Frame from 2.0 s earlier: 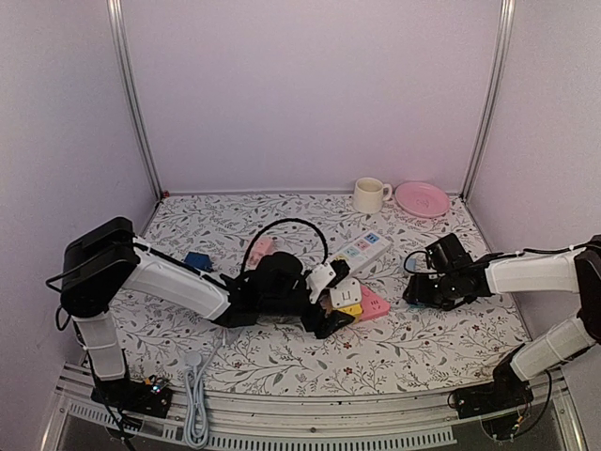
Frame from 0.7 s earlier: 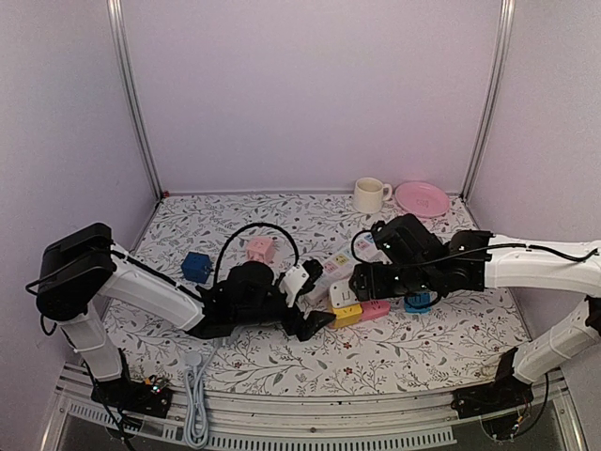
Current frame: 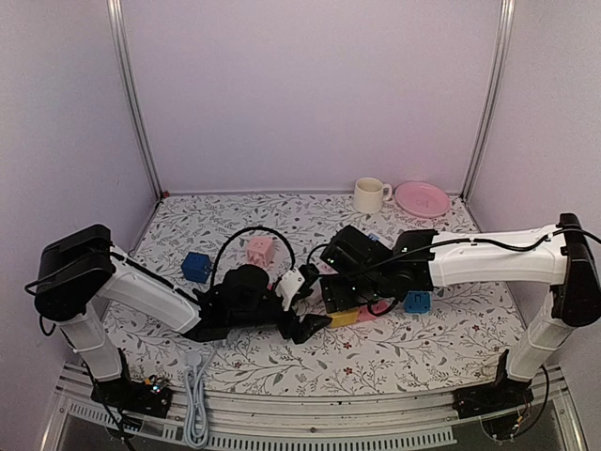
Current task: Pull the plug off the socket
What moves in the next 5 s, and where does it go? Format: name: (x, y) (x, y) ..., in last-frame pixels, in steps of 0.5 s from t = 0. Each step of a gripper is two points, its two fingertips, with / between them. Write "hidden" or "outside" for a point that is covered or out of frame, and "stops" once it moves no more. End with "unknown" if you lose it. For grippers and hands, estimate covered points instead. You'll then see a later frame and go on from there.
yellow cube socket: (342, 311) (342, 310) (342, 309) (347, 308) (353, 308) (353, 307) (351, 306) (349, 305) (352, 302) stops
robot's left gripper: (311, 293)/(330, 320) (314, 294)/(331, 321) (318, 293)/(335, 321) (335, 280)/(351, 309) (344, 289)/(357, 317) (337, 302)/(351, 328) (337, 297)/(352, 325) (342, 291)/(355, 317) (347, 295)/(357, 314) stops
robot's right gripper: (324, 297)/(356, 290) (325, 298)/(358, 290) (327, 295)/(354, 288) (334, 288)/(361, 282) (341, 295)/(367, 289) (342, 291)/(368, 285) (340, 290)/(365, 284) (337, 289)/(362, 283) (341, 286)/(366, 280) (346, 257)/(370, 255) (400, 260)/(422, 264)

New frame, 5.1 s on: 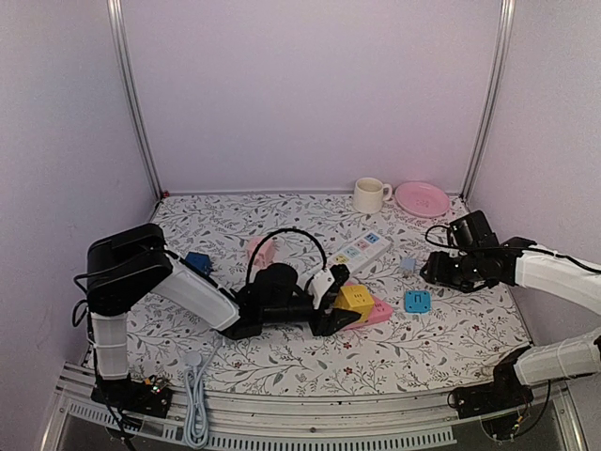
yellow cube socket: (354, 303) (355, 302) (355, 302) (352, 308) (349, 314) (350, 314) (353, 308) (356, 293) (355, 290) (353, 289) (351, 287)
pink triangular socket: (365, 308) (366, 308) (366, 308) (364, 307) (363, 305) (361, 306) (358, 299) (354, 277) (351, 274) (346, 274) (343, 273)
robot's left gripper: (348, 297)/(358, 315) (349, 296)/(359, 315) (348, 296)/(358, 315) (341, 294)/(358, 322) (312, 277)/(335, 302) (295, 272)/(321, 292) (294, 275)/(318, 294) (309, 262)/(332, 272) (326, 256)/(343, 253) (335, 266)/(346, 264) (338, 265)/(344, 264)
robot's right gripper: (423, 272)/(444, 278) (443, 286)/(464, 296) (438, 282)/(466, 296) (406, 269)/(436, 276) (357, 288)/(392, 285) (329, 311)/(365, 300) (338, 313)/(361, 306) (350, 294)/(372, 285) (347, 291)/(367, 279) (339, 295)/(359, 280) (338, 296)/(359, 282)

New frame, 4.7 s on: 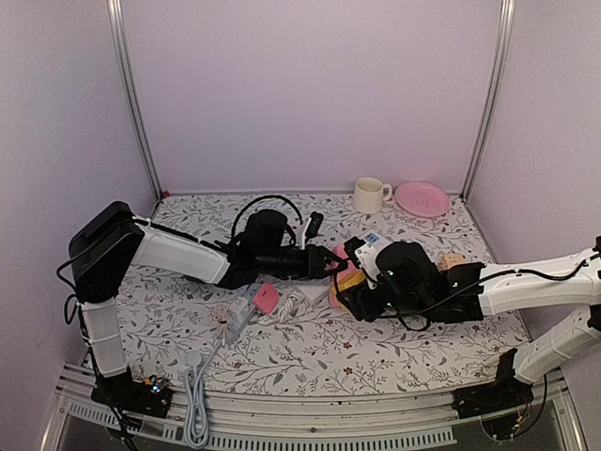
yellow cube socket: (351, 288) (350, 286) (352, 281) (357, 268) (377, 258) (374, 287) (378, 292) (381, 295) (382, 305) (391, 316) (391, 316)
pink triangular socket: (345, 274) (343, 272) (340, 269) (329, 268) (313, 264) (243, 253) (205, 233) (196, 228) (204, 235) stops
robot's left gripper: (339, 268)/(346, 266) (335, 263)/(342, 263) (336, 256)/(343, 255) (319, 261)/(327, 262) (306, 253)/(313, 253) (229, 246)/(236, 244) (192, 226)/(199, 222) (185, 223)/(191, 218) (181, 230)/(199, 216) (184, 227)/(207, 216) (223, 258)/(241, 257)
robot's right gripper: (338, 295)/(359, 281) (337, 295)/(357, 281) (338, 287)/(359, 274) (343, 269)/(365, 257) (367, 255)/(388, 252) (363, 285)/(382, 285) (367, 289)/(387, 290) (367, 288)/(395, 290) (352, 279)/(386, 278) (326, 274)/(360, 270) (308, 271)/(341, 265)

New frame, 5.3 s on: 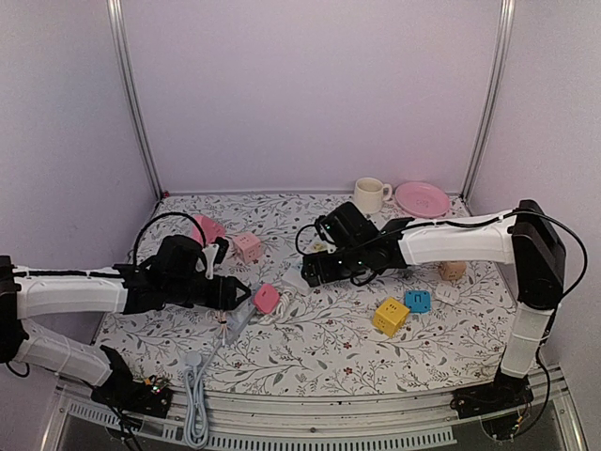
grey-blue power strip: (242, 313) (241, 312) (246, 298) (263, 284) (288, 283) (308, 281) (317, 277) (324, 277) (330, 277) (330, 274) (330, 270)
white charger with thin cable: (239, 309) hidden (238, 297) (250, 286) (274, 277) (296, 273) (308, 270) (316, 269) (321, 267) (320, 265) (319, 262)
robot's left gripper: (230, 291)/(250, 293) (234, 308)/(252, 313) (236, 299)/(244, 302) (248, 280)/(256, 282) (275, 270)/(282, 272) (301, 264)/(308, 267) (310, 264)/(317, 267) (318, 263)/(325, 267) (322, 262)/(328, 266) stops
robot's right gripper: (303, 275)/(336, 268) (302, 276)/(334, 269) (303, 279)/(335, 271) (298, 273)/(328, 267) (291, 255)/(318, 256) (305, 256)/(321, 261) (321, 254)/(329, 258) (332, 254)/(340, 258) (338, 254)/(345, 258) stops

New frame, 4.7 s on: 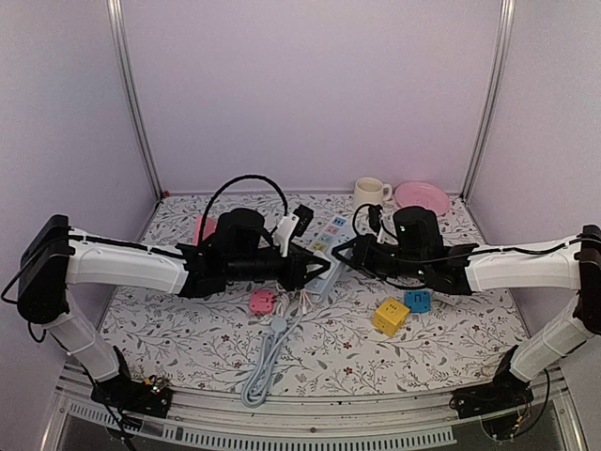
grey-blue power strip: (330, 272) (330, 269) (344, 275) (357, 283) (361, 286) stops
white charger with thin cable: (320, 264) (318, 261) (321, 255) (303, 256) (269, 264) (227, 283) (225, 287) stops
robot's left gripper: (322, 260)/(328, 265) (321, 258)/(327, 263) (321, 256)/(326, 261) (320, 234)/(325, 240) (269, 257)/(275, 259) (225, 274)/(233, 274) (212, 275)/(240, 272) (196, 247)/(225, 243) (158, 225)/(187, 217) (141, 228)/(171, 223) (119, 251)/(151, 244)
robot's right gripper: (339, 253)/(346, 257) (339, 252)/(346, 256) (339, 250)/(346, 254) (370, 267)/(378, 271) (366, 266)/(380, 272) (364, 258)/(393, 267) (385, 238)/(417, 246) (405, 224)/(440, 230) (461, 226)/(492, 237) (460, 237)/(491, 242) (457, 231)/(488, 232)

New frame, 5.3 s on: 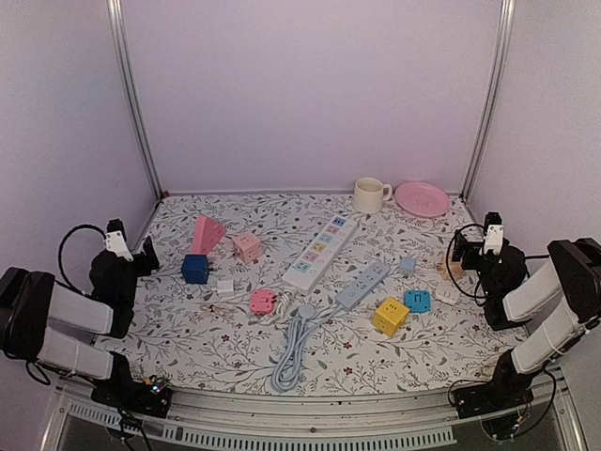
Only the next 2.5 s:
robot's left gripper: (117, 244)/(149, 238) (125, 238)/(156, 234) (131, 231)/(162, 228) stops

